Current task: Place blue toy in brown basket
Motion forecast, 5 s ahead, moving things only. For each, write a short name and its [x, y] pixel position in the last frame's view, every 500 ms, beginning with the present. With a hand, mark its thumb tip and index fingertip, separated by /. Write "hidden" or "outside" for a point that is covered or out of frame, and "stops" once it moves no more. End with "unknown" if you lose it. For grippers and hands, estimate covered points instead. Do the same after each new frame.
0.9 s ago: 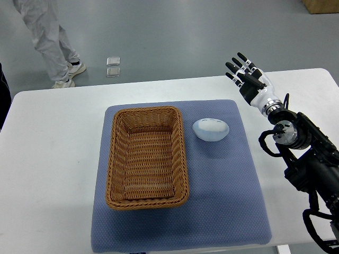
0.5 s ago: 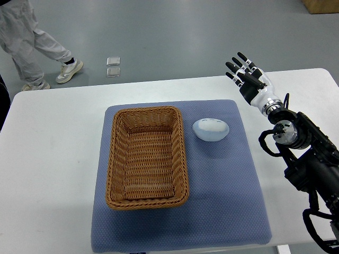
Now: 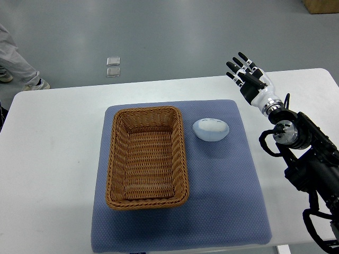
light blue oval plush toy: [211, 130] [211, 130] [211, 130] [211, 130] [211, 130] [211, 130] [211, 130] [209, 132] [210, 132] [212, 112] [174, 110]
white and black robot hand: [239, 75]/[240, 53] [241, 69]/[242, 49] [232, 51]/[243, 34] [231, 70]/[232, 51] [232, 98]/[217, 75] [231, 120]/[206, 97] [226, 134]/[201, 112] [223, 142]/[199, 121] [219, 138]/[200, 121] [217, 115]/[204, 101] [180, 113]/[166, 98]

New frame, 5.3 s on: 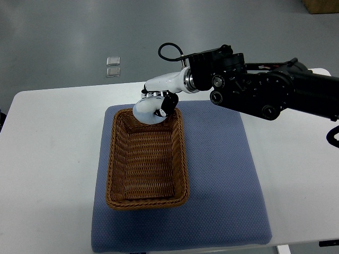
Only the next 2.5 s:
light blue oval plush toy: [150, 111] [144, 125] [138, 139] [138, 142] stops
white and black robot hand: [156, 113]/[142, 98] [154, 127]/[134, 107] [152, 141]/[125, 116] [153, 113]/[132, 82] [169, 78]/[170, 45] [196, 36]/[213, 16]

